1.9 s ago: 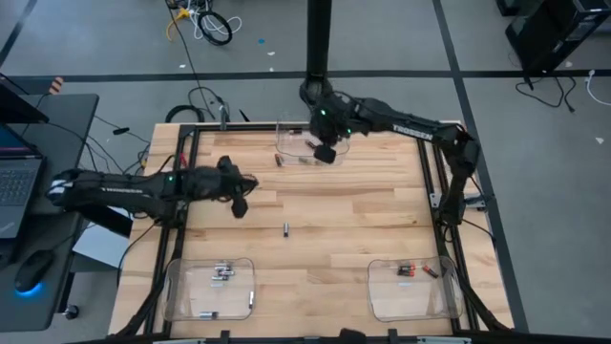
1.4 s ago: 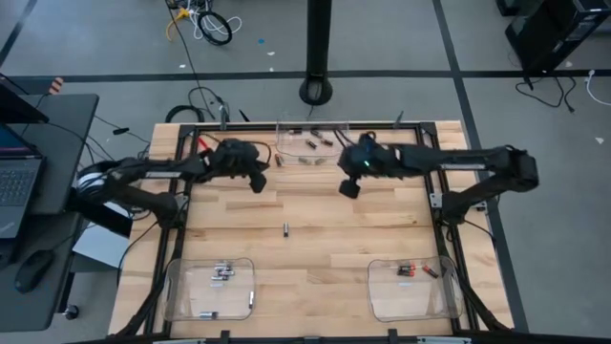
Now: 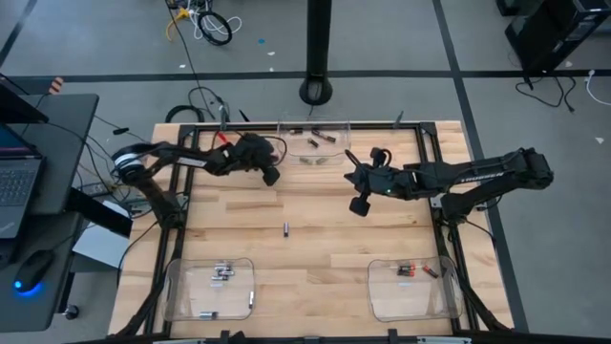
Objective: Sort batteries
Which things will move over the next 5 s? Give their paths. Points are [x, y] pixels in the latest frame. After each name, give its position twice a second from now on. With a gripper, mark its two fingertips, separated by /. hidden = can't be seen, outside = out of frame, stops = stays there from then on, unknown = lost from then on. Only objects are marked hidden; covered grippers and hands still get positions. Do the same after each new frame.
red and black battery: hidden hidden [274, 157] [273, 158] [274, 159] hidden hidden [298, 199] [293, 198] stops
robot's left gripper: [278, 159]/[278, 160] [268, 151]/[269, 151] [271, 153]/[273, 158] [269, 152]/[273, 160] [268, 157]/[271, 164] [270, 165]/[271, 167] [269, 172]/[269, 175] [288, 185]/[288, 187] [287, 201]/[286, 204] [289, 197]/[289, 201] [290, 197]/[290, 200]
robot's right gripper: [345, 177]/[345, 177] [344, 180]/[345, 180] [344, 180]/[345, 180] [344, 180]/[345, 180] [345, 180]/[345, 180] [345, 180]/[345, 180] [345, 182]/[345, 181] [341, 192]/[341, 192] [330, 193]/[332, 189] [298, 200]/[301, 188] [293, 200]/[295, 187]

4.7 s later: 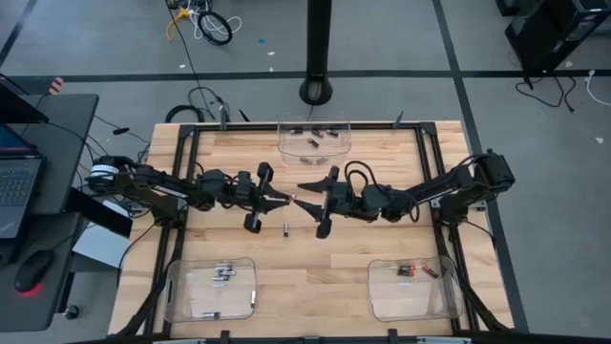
red and black battery: [288, 198] [294, 197] [295, 197] hidden hidden hidden hidden hidden hidden [411, 289] [411, 289]
robot's left gripper: [289, 198]/[288, 201] [294, 197]/[293, 200] [295, 197]/[295, 201] [296, 195]/[295, 203] [298, 192]/[297, 202] [298, 194]/[298, 203] [298, 195]/[298, 204] [298, 195]/[298, 204] [293, 204]/[292, 212] [277, 216]/[277, 217] [283, 220]/[277, 227]
robot's right gripper: [295, 199]/[298, 185] [292, 198]/[294, 188] [293, 196]/[293, 192] [298, 191]/[299, 186] [328, 206]/[328, 202] [374, 261]/[374, 257] [400, 287]/[401, 283] [408, 292]/[408, 287] [416, 283]/[416, 273] [374, 234]/[374, 233] [366, 229]/[365, 225]

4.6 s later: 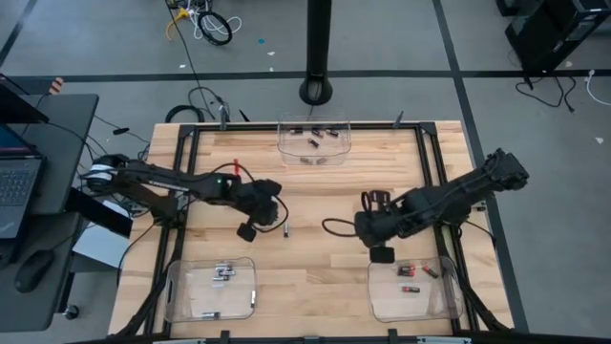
robot's left gripper: [277, 217]/[277, 219] [284, 220]/[278, 227] [288, 222]/[282, 228] [283, 229]/[281, 230] [282, 226]/[280, 227] [262, 226]/[261, 228] [225, 264]/[224, 267] [220, 281]/[219, 283] [223, 279]/[222, 282] [218, 276]/[218, 280] [224, 280]/[223, 284]
robot's right gripper: [368, 232]/[368, 230] [366, 228]/[365, 224] [366, 227]/[365, 223] [365, 226]/[365, 221] [370, 217]/[370, 213] [366, 213]/[366, 209] [347, 203]/[348, 201] [334, 191]/[334, 191] [336, 194]/[336, 194] [347, 188]/[347, 188] [347, 188]/[347, 188]

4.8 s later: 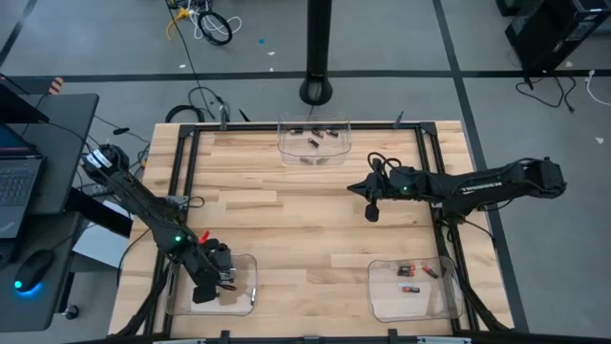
robot's left gripper: [220, 279]/[220, 283] [221, 274]/[220, 279] [228, 277]/[227, 284] [251, 243]/[251, 243] [245, 203]/[245, 204] [234, 186]/[234, 186] [240, 182]/[240, 182] [236, 180]/[236, 181] [233, 172]/[233, 172] stops
robot's right gripper: [347, 188]/[347, 188] [347, 188]/[347, 188] [347, 188]/[347, 188] [347, 190]/[347, 190] [361, 185]/[361, 185] [373, 192]/[373, 192] [379, 190]/[379, 190] [377, 190]/[377, 190] [380, 176]/[380, 175] [377, 180]/[377, 179] [377, 181]/[377, 179]

